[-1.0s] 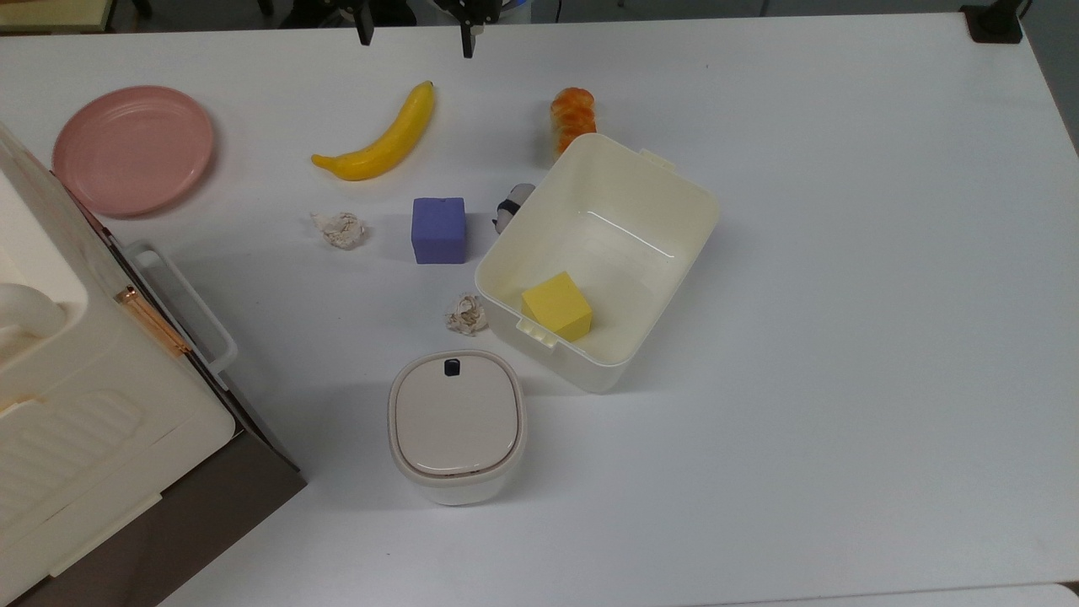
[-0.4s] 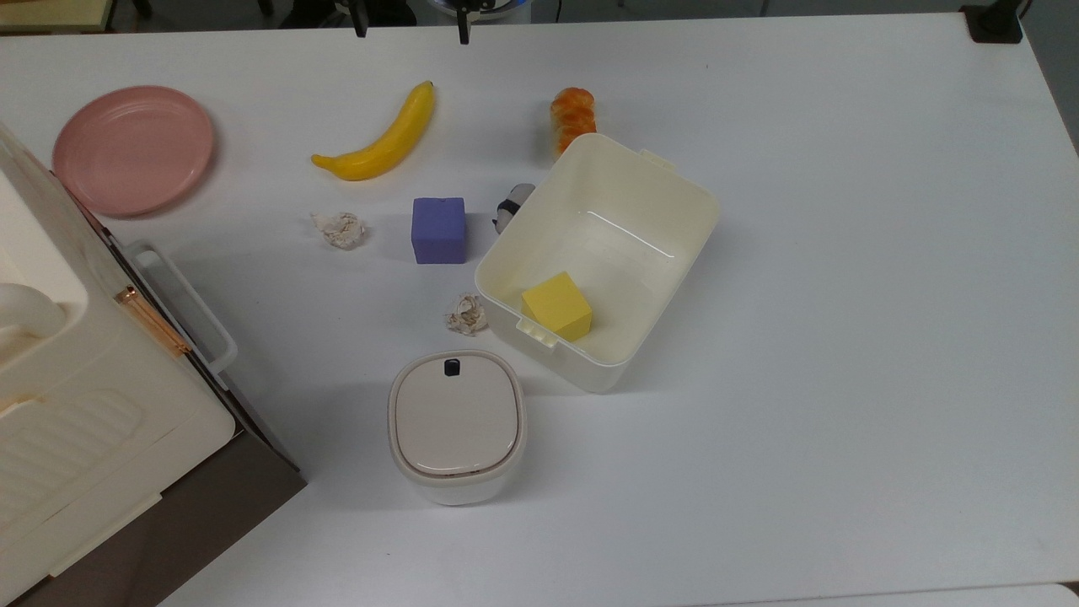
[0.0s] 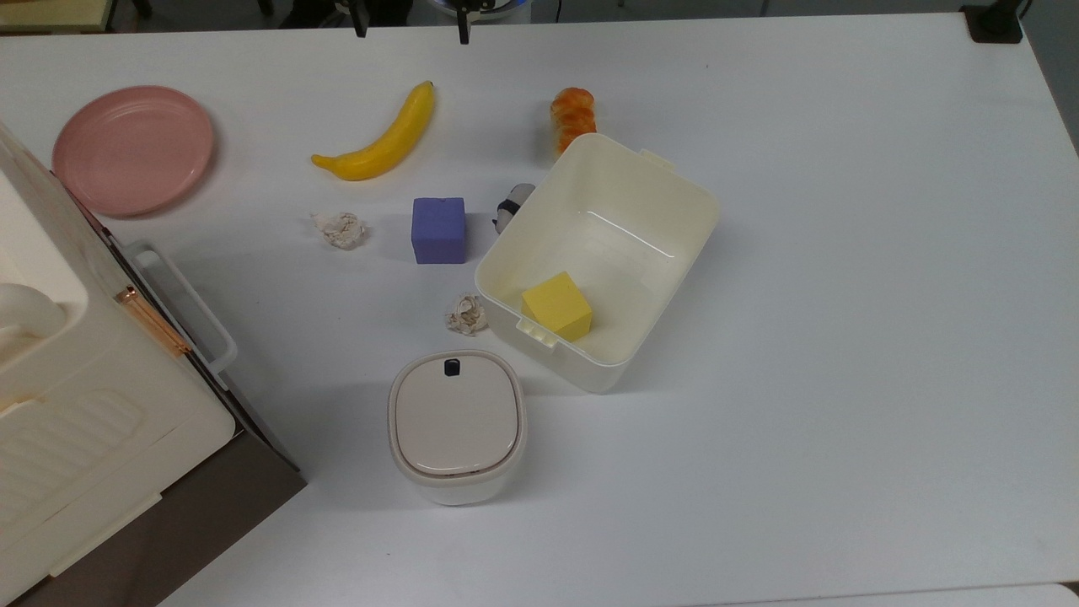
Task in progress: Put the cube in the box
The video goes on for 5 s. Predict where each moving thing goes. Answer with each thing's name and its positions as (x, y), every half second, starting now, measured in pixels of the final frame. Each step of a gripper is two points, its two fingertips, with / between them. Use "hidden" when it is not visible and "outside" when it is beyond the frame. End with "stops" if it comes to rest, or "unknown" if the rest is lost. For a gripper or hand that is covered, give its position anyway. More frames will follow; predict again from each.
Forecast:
purple cube: (438, 231) (438, 231) (438, 231) (438, 231) (438, 231) (438, 231) (438, 231) (435, 232) (424, 235) (417, 196) (515, 190)
gripper: (368, 31)/(461, 37) (368, 25)/(462, 30) (378, 70)/(468, 74) (382, 123)/(466, 126) (389, 152)/(469, 153) (395, 192)/(471, 192) (398, 217)/(472, 217) (398, 228)/(467, 226) (407, 236)/(451, 235) (388, 190)/(438, 191) (487, 186)/(538, 182)

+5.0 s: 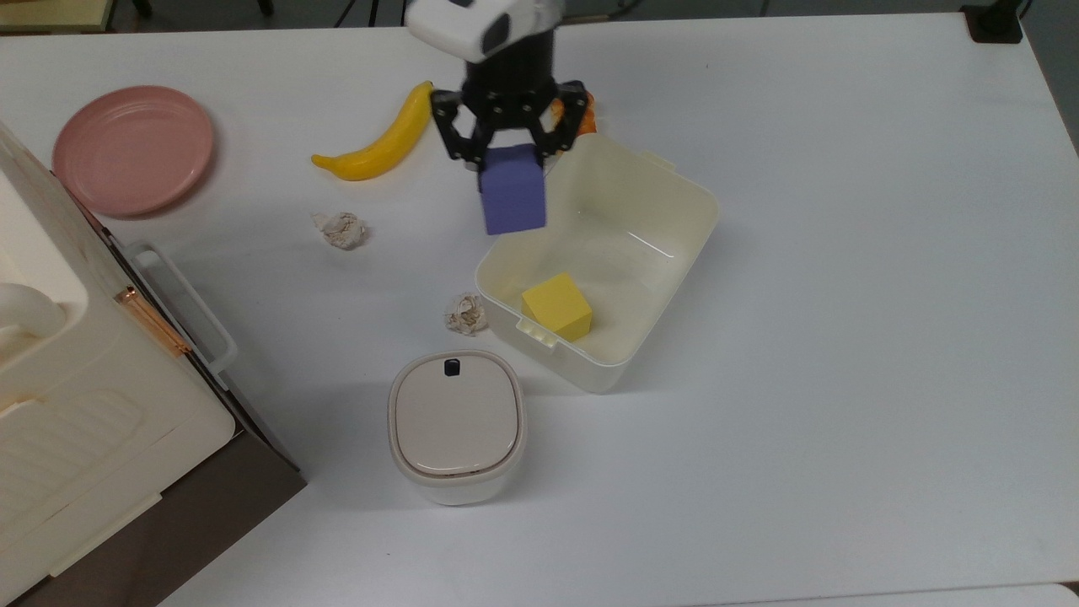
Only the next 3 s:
purple cube: (513, 189) (569, 221) (618, 247) (639, 258) stops
gripper: (483, 185)/(533, 181) (544, 219)/(592, 213) (539, 212)/(623, 200) (503, 178)/(588, 172) (403, 44)/(498, 53) (370, 28)/(464, 44) (372, 28)/(466, 44)

